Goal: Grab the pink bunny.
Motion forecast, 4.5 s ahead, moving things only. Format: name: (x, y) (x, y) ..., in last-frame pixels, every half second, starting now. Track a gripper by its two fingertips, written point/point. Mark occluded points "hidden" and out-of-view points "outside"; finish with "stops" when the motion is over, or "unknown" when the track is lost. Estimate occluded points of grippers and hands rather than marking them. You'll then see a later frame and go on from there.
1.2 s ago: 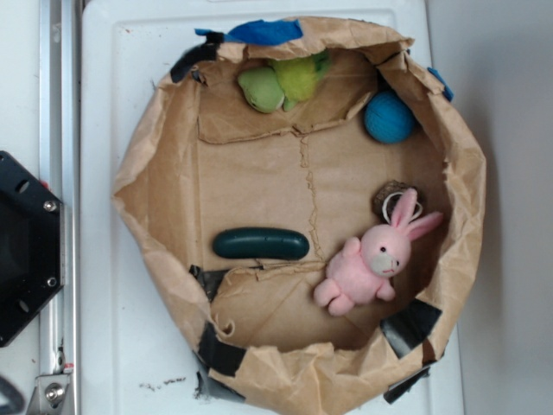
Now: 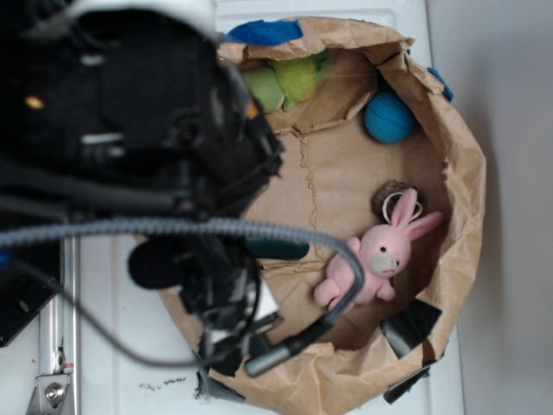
pink plush bunny: (370, 261) (370, 261) (370, 261) (370, 261) (374, 263) (384, 268) (365, 259) (308, 221) (283, 178) (286, 206)
dark green toy cucumber: (261, 244) (261, 244) hidden hidden (261, 244) hidden hidden (234, 250) (234, 250) hidden
black robot gripper: (194, 147)/(226, 229) (209, 147)/(239, 227) (252, 157)/(278, 233) (285, 179)/(312, 252) (331, 208)/(363, 277) (367, 239)/(395, 289) (352, 242)/(374, 277) (296, 203)/(317, 239) (271, 159)/(291, 198) (274, 186)/(292, 228)

